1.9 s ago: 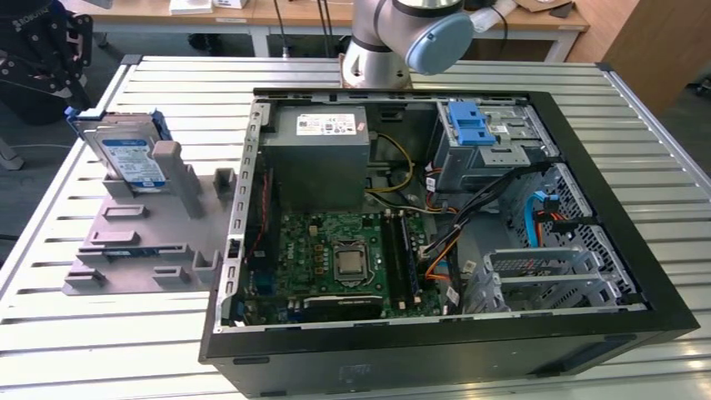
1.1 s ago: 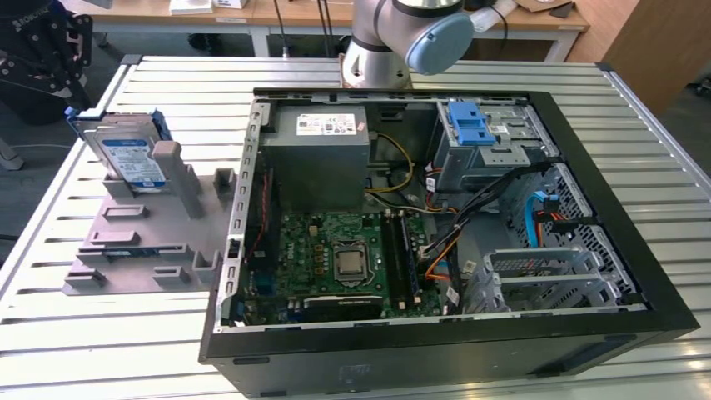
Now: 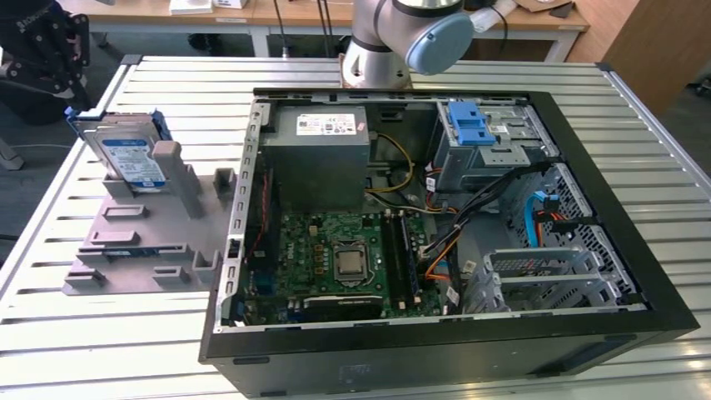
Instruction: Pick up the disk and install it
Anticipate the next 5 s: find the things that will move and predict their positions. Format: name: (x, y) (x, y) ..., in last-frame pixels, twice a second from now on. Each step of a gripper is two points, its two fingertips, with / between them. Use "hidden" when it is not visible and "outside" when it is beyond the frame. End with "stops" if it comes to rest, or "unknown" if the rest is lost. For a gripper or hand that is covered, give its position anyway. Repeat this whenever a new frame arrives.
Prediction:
gripper: (85, 109)/(85, 109) (88, 106)/(83, 112) (93, 102)/(79, 118) (95, 100)/(79, 123) (96, 102)/(82, 124) (95, 103)/(81, 125) (95, 106)/(82, 128) (97, 108)/(84, 130) (99, 111)/(86, 132) (102, 116)/(89, 137) (104, 119)/(92, 141)

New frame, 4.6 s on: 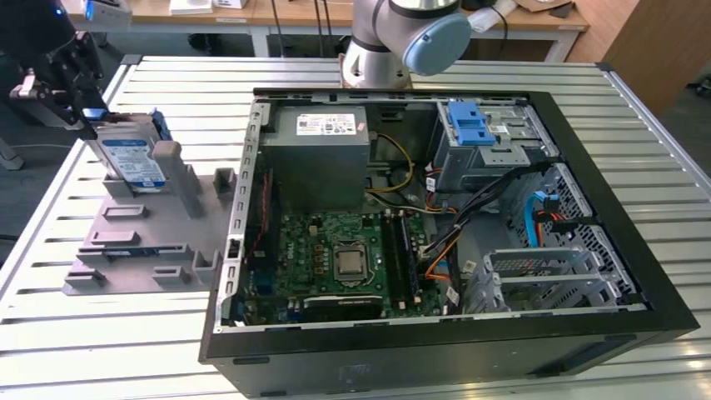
gripper: (103, 117)/(90, 138) (105, 120)/(93, 142) (106, 123)/(94, 144) (108, 125)/(96, 147) stops

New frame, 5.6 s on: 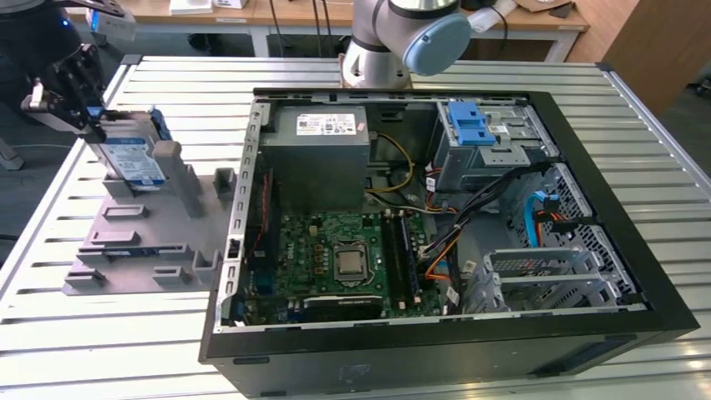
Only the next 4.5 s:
gripper: (105, 128)/(98, 142) (105, 127)/(97, 141) (104, 125)/(96, 139) (102, 123)/(95, 137) (101, 121)/(93, 135) (100, 120)/(92, 133) (99, 118)/(91, 132) stops

